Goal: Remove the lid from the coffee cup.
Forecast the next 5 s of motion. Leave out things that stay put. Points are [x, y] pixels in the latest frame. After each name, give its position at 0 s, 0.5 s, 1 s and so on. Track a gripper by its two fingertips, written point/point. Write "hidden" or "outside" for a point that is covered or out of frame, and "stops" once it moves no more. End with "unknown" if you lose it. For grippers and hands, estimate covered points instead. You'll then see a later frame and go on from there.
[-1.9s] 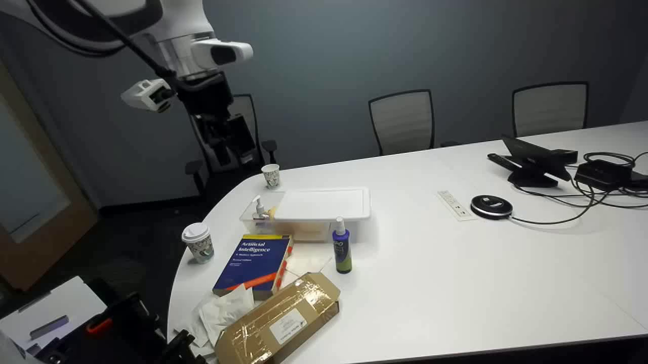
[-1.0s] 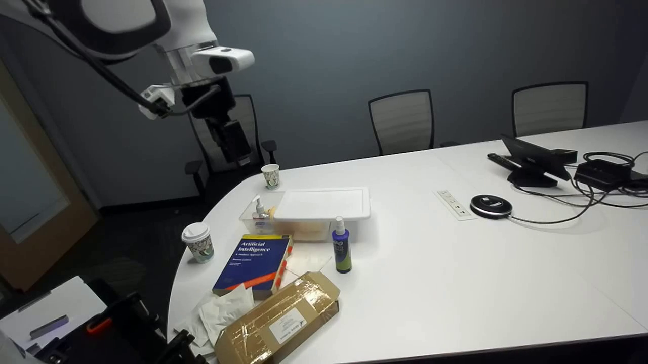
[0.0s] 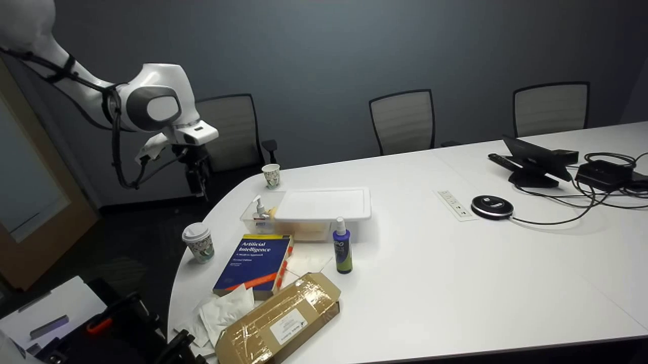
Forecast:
gripper: [206, 201]/[208, 186] [194, 216]/[199, 200] [194, 220]/[200, 204] [189, 224]/[201, 207] [170, 234]/[189, 217] [169, 242]/[189, 224] [169, 247]/[189, 229] stops

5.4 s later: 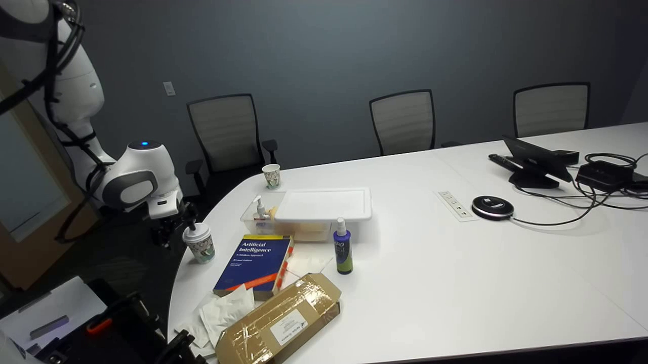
gripper: [173, 248]/[193, 229] [169, 248]/[191, 230] [171, 246]/[192, 227] [175, 245]/[197, 226] [165, 247]/[188, 228] stops

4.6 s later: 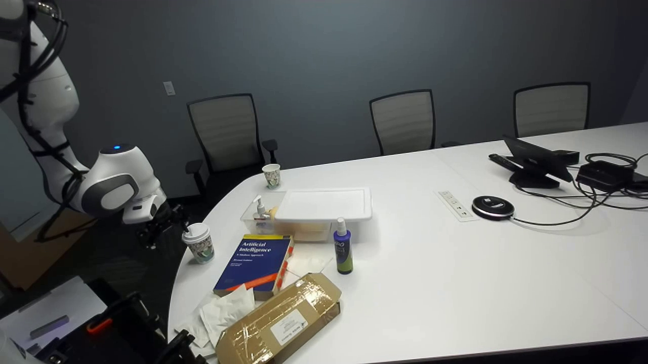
white coffee cup lid: [195, 233] [195, 233] [194, 233] [191, 234] [191, 235] [190, 236] [192, 237] [195, 238] [198, 240] [202, 244] [206, 255]
gripper: [162, 249]/[186, 231] [165, 251]/[189, 233] [166, 251]/[190, 234] [172, 248]/[187, 237] [179, 244]/[182, 242] [180, 244]/[182, 242] [184, 244]/[185, 243] [185, 244]/[187, 243] [188, 246]/[189, 245] [192, 249]/[194, 248] [197, 260]/[199, 258]

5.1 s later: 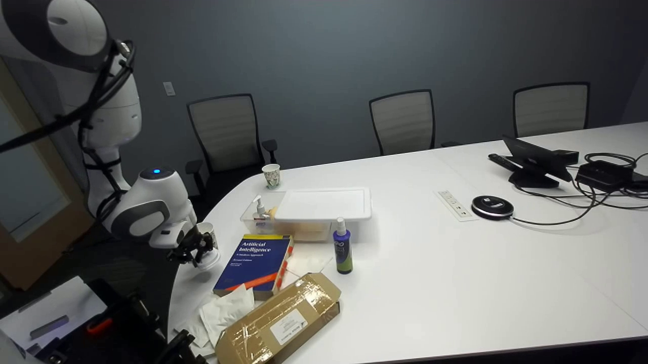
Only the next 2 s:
gripper: [198, 264]/[200, 263] [197, 276]/[203, 271] [188, 272]/[209, 259] [177, 246]/[202, 228] [186, 228]/[209, 209]

